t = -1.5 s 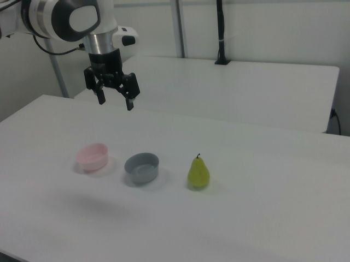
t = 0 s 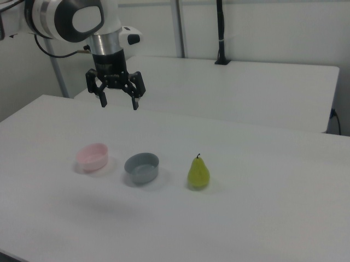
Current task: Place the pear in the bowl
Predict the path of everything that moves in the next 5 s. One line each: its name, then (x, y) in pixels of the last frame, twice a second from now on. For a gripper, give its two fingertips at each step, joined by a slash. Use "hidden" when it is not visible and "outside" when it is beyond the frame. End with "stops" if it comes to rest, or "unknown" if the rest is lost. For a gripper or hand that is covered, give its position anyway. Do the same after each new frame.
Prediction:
green pear: (199, 174) (199, 174) (199, 174) (199, 174) (199, 174) (198, 172) (193, 163) (189, 154) (164, 134) (135, 120) (105, 111)
gripper: (136, 109)/(107, 107) (148, 110)/(116, 111) (179, 119)/(148, 122) (197, 139)/(168, 140) (208, 157)/(181, 157) (210, 169)/(189, 168) (208, 169)/(193, 168) (197, 152)/(182, 151) (172, 129)/(156, 128) (142, 115)/(126, 114) (112, 106)/(97, 103)

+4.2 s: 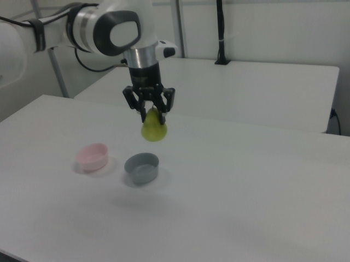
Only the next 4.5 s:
green pear: (154, 126) (123, 116) (93, 107) (86, 121) (85, 132) (89, 141) (93, 150) stops
gripper: (162, 123)/(146, 122) (128, 109)/(113, 107) (102, 106)/(88, 103) (89, 115)/(76, 113) (94, 135)/(82, 133) (97, 144)/(85, 142) (100, 148)/(87, 146) (103, 144)/(84, 140) (104, 127)/(84, 123) (114, 112)/(94, 106)

